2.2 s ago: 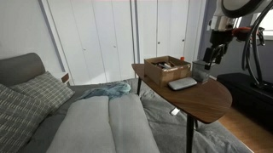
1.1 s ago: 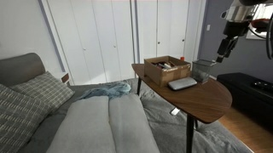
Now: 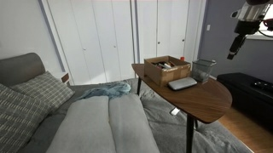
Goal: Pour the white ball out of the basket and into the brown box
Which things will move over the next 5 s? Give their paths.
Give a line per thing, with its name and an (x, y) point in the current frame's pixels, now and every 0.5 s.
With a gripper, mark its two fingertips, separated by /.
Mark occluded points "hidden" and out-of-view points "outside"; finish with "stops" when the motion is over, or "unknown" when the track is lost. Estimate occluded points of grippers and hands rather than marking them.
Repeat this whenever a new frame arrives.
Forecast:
wire mesh basket: (202, 71) (202, 71) (202, 71) (202, 71) (204, 68) (210, 52) (215, 35) (214, 37) (204, 37) (193, 37) (187, 38)
white ball: (200, 76) (200, 76) (200, 76) (201, 76) (203, 75) (209, 59) (215, 42) (215, 44) (204, 44) (194, 43) (189, 43)
gripper: (234, 55)/(230, 59) (228, 53)/(223, 56) (215, 57)/(209, 59) (212, 63)/(209, 64) (215, 62)/(214, 62) (222, 46)/(222, 46) (227, 27)/(227, 27) (224, 24)/(223, 25) (199, 22)/(199, 23) (193, 25)/(193, 25) (187, 27)/(187, 28)

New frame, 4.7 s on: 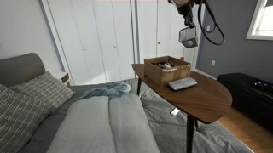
wire mesh basket: (189, 37) (186, 37) (185, 35) (177, 31) (179, 31) (195, 20) (200, 25) (202, 35) (204, 45) (210, 49) (210, 51)
white ball: (189, 43) (189, 42) (188, 39) (176, 37) hidden hidden hidden hidden hidden hidden hidden
gripper: (192, 26)/(192, 27) (185, 25)/(185, 26) (180, 25)/(180, 25) (168, 23)/(168, 23) (168, 24)/(169, 24) (189, 9)/(190, 9) (196, 18)/(197, 18) (202, 34)/(202, 34) (210, 30)/(209, 31) (227, 35)/(226, 36) (222, 39)/(221, 40)

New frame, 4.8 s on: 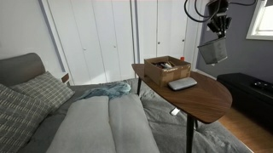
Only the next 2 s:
wire mesh basket: (213, 51) (205, 52) (199, 57) (197, 63) (199, 69)
gripper: (223, 39)/(222, 39) (216, 42)/(215, 42) (211, 51)/(211, 51) (208, 57)/(207, 57) (210, 64)/(209, 64)

